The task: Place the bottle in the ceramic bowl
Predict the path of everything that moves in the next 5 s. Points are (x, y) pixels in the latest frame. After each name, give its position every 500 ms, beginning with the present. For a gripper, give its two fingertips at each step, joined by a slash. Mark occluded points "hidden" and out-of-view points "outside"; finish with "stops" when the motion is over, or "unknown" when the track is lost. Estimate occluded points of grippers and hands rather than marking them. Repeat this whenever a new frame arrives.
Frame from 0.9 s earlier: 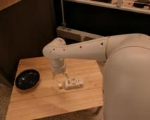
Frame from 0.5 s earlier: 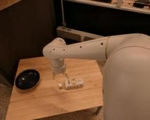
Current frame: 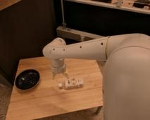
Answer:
robot's right gripper: (53, 78)/(68, 77) (53, 78)/(68, 77) (53, 78)/(68, 77) (53, 78)/(68, 77) (54, 77)/(69, 76) (64, 66)/(77, 67) (67, 65)/(78, 61) (65, 70)/(74, 62) (63, 71)/(70, 62) (60, 75)/(63, 62) (59, 76)/(63, 63)

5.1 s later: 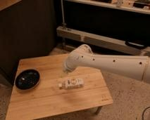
small bottle with white label: (71, 84) (71, 84) (71, 84) (71, 84) (71, 84) (71, 84) (70, 84) (64, 83) (50, 75) (34, 72) (27, 74)
robot's right gripper: (60, 77)/(63, 64) (65, 76)/(65, 63) (69, 80)/(68, 67) (77, 84)/(75, 71) (79, 86)/(77, 74) (79, 88)/(77, 76) (77, 88)/(76, 80) (71, 82)/(71, 81) (58, 73)/(58, 73) (43, 70)/(42, 68) (37, 76)/(34, 67)

